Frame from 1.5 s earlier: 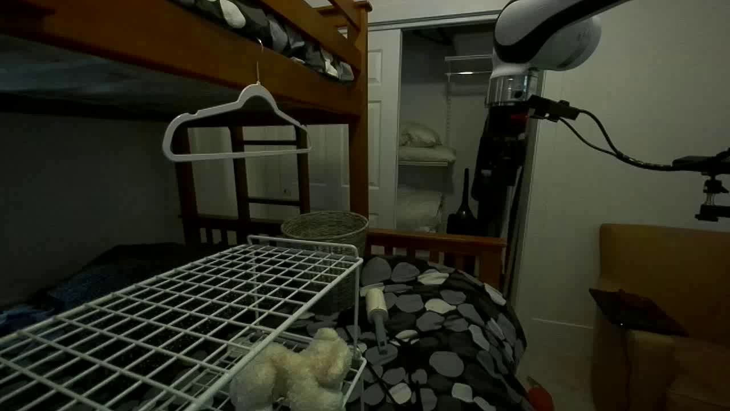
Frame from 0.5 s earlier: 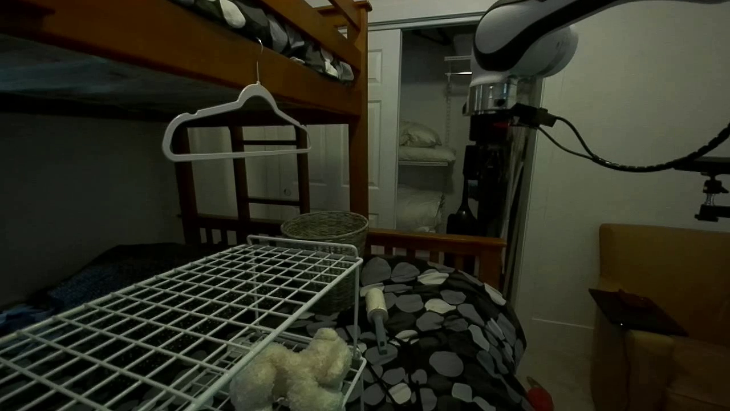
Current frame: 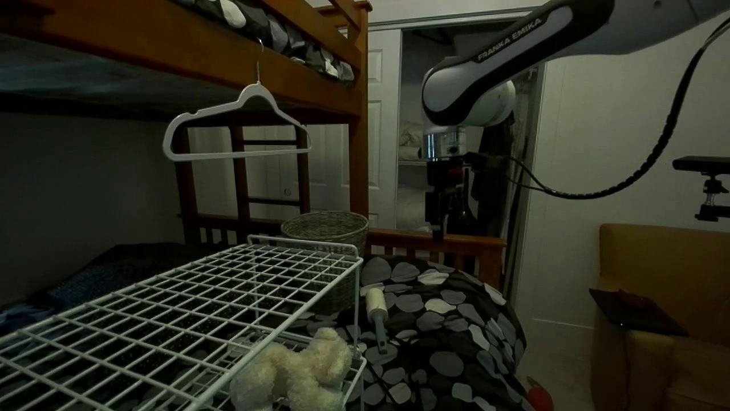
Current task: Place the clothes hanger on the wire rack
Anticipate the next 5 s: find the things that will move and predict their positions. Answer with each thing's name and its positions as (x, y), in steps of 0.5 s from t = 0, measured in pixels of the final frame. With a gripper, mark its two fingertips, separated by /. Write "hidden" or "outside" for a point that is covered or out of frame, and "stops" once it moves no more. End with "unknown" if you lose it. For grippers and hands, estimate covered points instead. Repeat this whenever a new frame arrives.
black clothes hanger: (407, 362) (407, 362) (407, 362) (407, 362) (407, 362) (407, 362) (407, 362) (407, 362) (407, 362) (411, 364) (429, 376)
gripper: (455, 233)/(440, 242) (436, 263)/(420, 277) (430, 275)/(413, 289) (426, 290)/(409, 306) (420, 316)/(401, 333) (415, 324)/(395, 340) (411, 333)/(395, 345) (402, 340)/(398, 344) (400, 343)/(397, 345) (411, 351)/(409, 354) (431, 364)/(428, 367)

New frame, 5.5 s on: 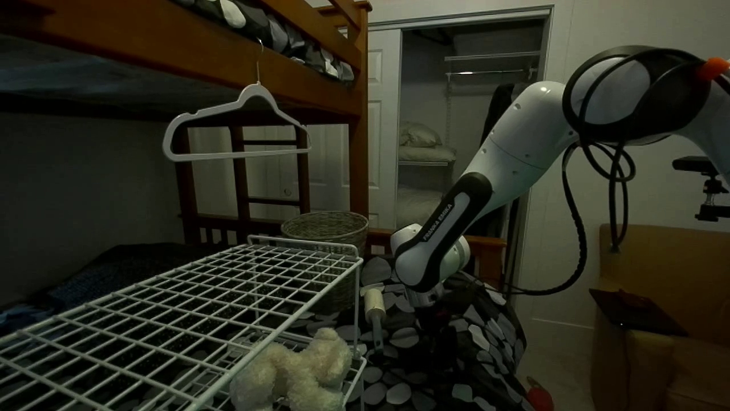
black clothes hanger: (448, 385) (458, 368) (465, 328) (462, 272) (437, 240) (382, 237) (332, 259) (301, 274) (277, 284) (260, 290) (260, 290)
gripper: (457, 376)/(456, 380) (459, 357)/(458, 360) (463, 316)/(462, 319) (461, 258)/(460, 260) (432, 221)/(431, 224) (373, 223)/(372, 226) (324, 245)/(324, 249) (287, 263)/(286, 267) (265, 253)/(264, 257) (254, 249)/(250, 262) (247, 220)/(237, 242)

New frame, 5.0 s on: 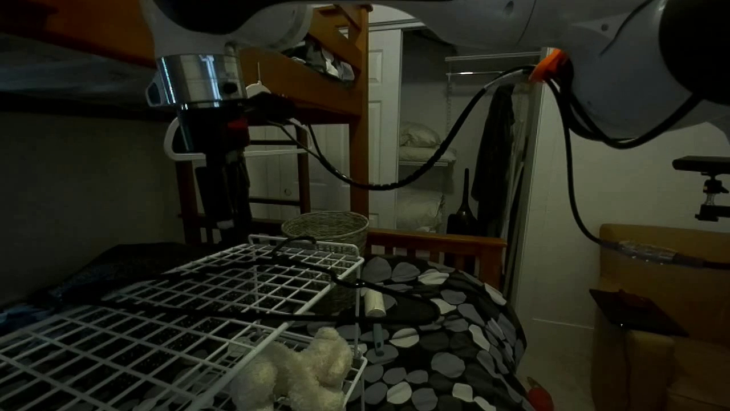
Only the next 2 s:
gripper: (247, 220)/(237, 242) (252, 148)/(231, 162) (308, 134)/(277, 134) (392, 156)/(361, 149) (495, 221)/(468, 220)

